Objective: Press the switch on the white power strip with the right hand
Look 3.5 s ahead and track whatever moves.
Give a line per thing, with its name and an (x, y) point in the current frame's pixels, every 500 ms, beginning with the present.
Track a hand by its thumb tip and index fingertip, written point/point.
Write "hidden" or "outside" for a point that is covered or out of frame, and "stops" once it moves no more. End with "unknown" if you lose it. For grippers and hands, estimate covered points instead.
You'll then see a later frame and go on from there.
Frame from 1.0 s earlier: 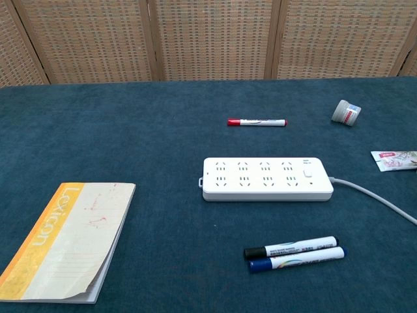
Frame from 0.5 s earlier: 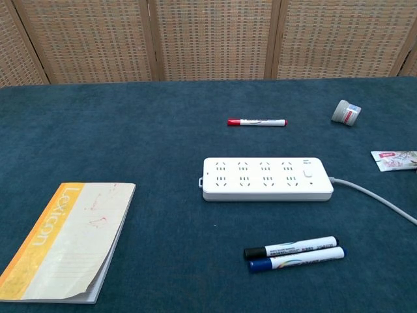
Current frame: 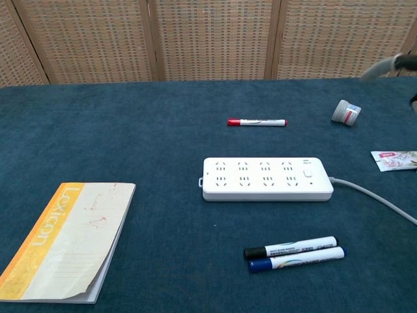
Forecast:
grey five-fingered robot hand: (413, 103)/(362, 80) (337, 151)/(307, 154) (328, 164)/(303, 168) (329, 168)/(304, 172) (328, 170)/(305, 174) (329, 160)/(304, 165) (329, 118)/(300, 125) outside

